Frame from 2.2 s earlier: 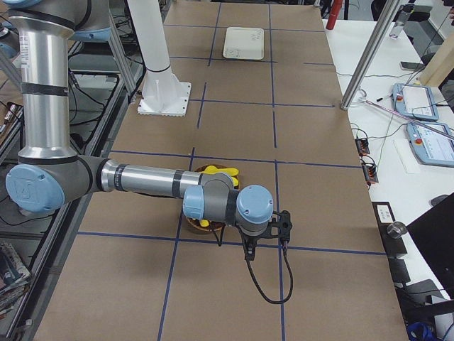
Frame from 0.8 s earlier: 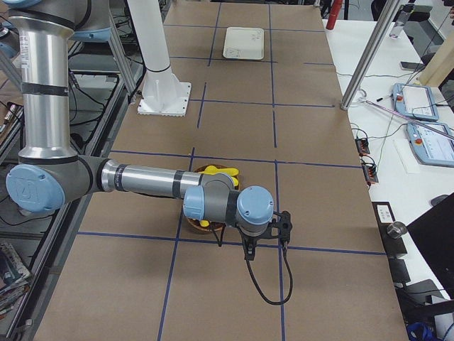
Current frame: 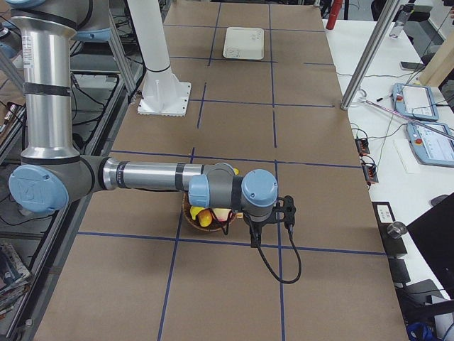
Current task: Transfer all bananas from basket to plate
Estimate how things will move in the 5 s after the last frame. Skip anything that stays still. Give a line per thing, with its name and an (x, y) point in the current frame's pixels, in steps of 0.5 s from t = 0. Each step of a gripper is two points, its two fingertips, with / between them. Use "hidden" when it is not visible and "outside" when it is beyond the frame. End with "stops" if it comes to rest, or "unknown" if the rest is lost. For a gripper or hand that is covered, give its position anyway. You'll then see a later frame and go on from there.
robot's right gripper: (254, 214)/(254, 241) (251, 199)/(254, 224) (238, 183)/(239, 206) (216, 184)/(219, 206) (208, 187)/(211, 208) (202, 194)/(206, 214) (200, 197)/(204, 216) (202, 197)/(206, 215) (203, 200)/(207, 217) (204, 203)/(206, 215) (204, 203)/(206, 210)

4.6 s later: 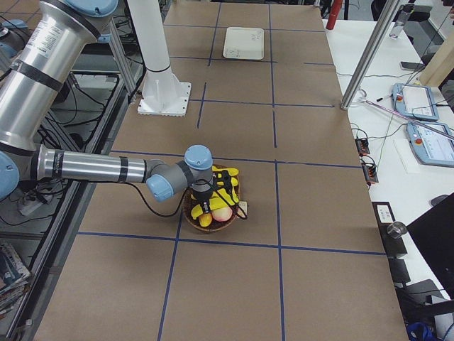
yellow banana: (214, 204) (215, 200) (216, 196) (236, 176) (261, 151) (278, 124) (264, 92) (249, 76) (240, 69) (235, 64) (233, 60)
robot's left gripper: outside outside outside outside outside outside (266, 10)/(266, 12) (269, 32)/(272, 30) (258, 46)/(263, 41) (245, 52)/(249, 46) (236, 59)/(240, 52)
robot's right gripper: (204, 204)/(206, 213) (204, 202)/(205, 210) (203, 197)/(205, 206) (223, 191)/(224, 201) (258, 166)/(260, 175) (269, 123)/(271, 131) (255, 91)/(255, 97) (240, 75)/(239, 82) (229, 67)/(229, 73) (224, 60)/(224, 67) (222, 59)/(223, 66)

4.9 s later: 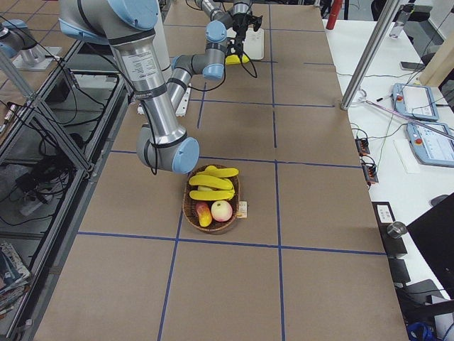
yellow banana: (233, 60) (232, 60) (231, 60) (231, 60) (235, 62) (239, 65) (242, 58) (245, 46) (248, 36) (247, 34) (247, 32)
robot's left gripper: (237, 58)/(241, 51) (233, 62)/(236, 56) (231, 64)/(233, 59) (230, 62)/(231, 60) (230, 63)/(232, 60) (238, 66)/(240, 65) (245, 62)/(246, 63) (248, 47)/(249, 49) (249, 36)/(250, 39) (249, 34)/(250, 37) (248, 32)/(250, 35)
robot's right gripper: (222, 59)/(223, 66) (221, 58)/(221, 65) (220, 58)/(221, 65) (220, 58)/(221, 66) (219, 51)/(220, 69) (218, 49)/(219, 67) (222, 59)/(223, 77) (231, 74)/(231, 92) (236, 82)/(234, 100) stops

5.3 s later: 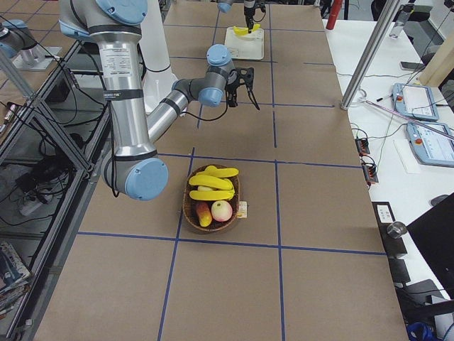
yellow banana: (211, 181) (211, 181) (211, 181) (211, 181) (211, 181) (211, 181) (211, 181) (211, 180) (211, 178) (211, 176) (215, 168)
robot's left gripper: (249, 31)/(250, 34) (249, 27)/(252, 33) (252, 23)/(254, 30) stops
robot's right gripper: (238, 87)/(236, 105) (240, 101)/(238, 119) (237, 129)/(236, 147) (229, 151)/(228, 171) (216, 159)/(215, 178) (208, 167)/(207, 183) (205, 172)/(205, 185) (203, 174)/(203, 187) (203, 177)/(202, 186) (203, 175)/(202, 183) (202, 167)/(201, 175)

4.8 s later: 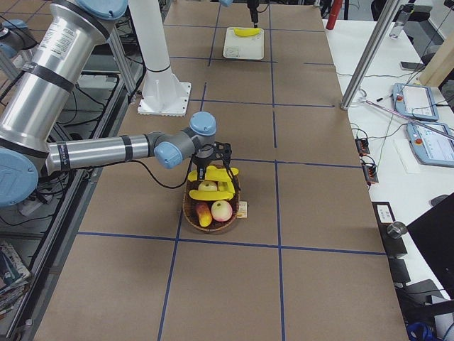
yellow banana: (211, 175) (220, 160) (228, 142) (231, 117) (235, 92) (238, 71) (234, 66) (231, 64) stops
robot's left gripper: (253, 23)/(256, 29) (253, 23)/(256, 29) (253, 23)/(256, 29) (259, 27)/(261, 32) (262, 42)/(264, 43) (255, 54)/(259, 50) (243, 61)/(246, 56) (238, 64)/(240, 58) (236, 66)/(238, 61) (234, 67)/(236, 64) (235, 68)/(236, 66)
robot's right gripper: (202, 171)/(201, 179) (204, 161)/(203, 170) (227, 134)/(228, 142) (242, 101)/(245, 108) (236, 79)/(238, 85) (230, 69)/(231, 76) (226, 64)/(227, 71) (222, 62)/(223, 69) (222, 62)/(223, 69) stops

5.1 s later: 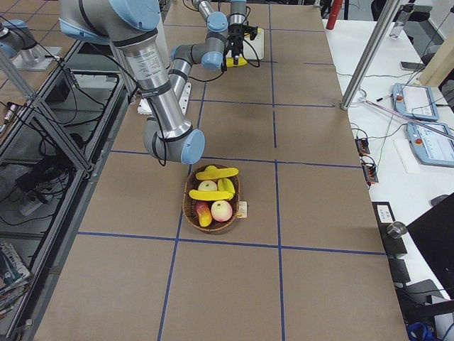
yellow banana: (231, 63) (236, 61) (241, 56) (243, 46) (246, 36) (246, 36) (246, 38) stops
robot's left gripper: (235, 68)/(236, 66) (237, 68)/(239, 67) (251, 57)/(253, 57) (253, 38)/(254, 39) (250, 35)/(252, 37) (250, 35)/(251, 37) (250, 32)/(253, 37) (250, 29)/(254, 34) stops
robot's right gripper: (221, 57)/(223, 69) (222, 54)/(224, 70) (227, 58)/(229, 75) (234, 70)/(235, 86) (237, 75)/(237, 91) (237, 77)/(237, 93) (239, 82)/(239, 98) (238, 103)/(238, 119) (232, 130)/(232, 147) (223, 147)/(223, 165) (214, 156)/(215, 173)

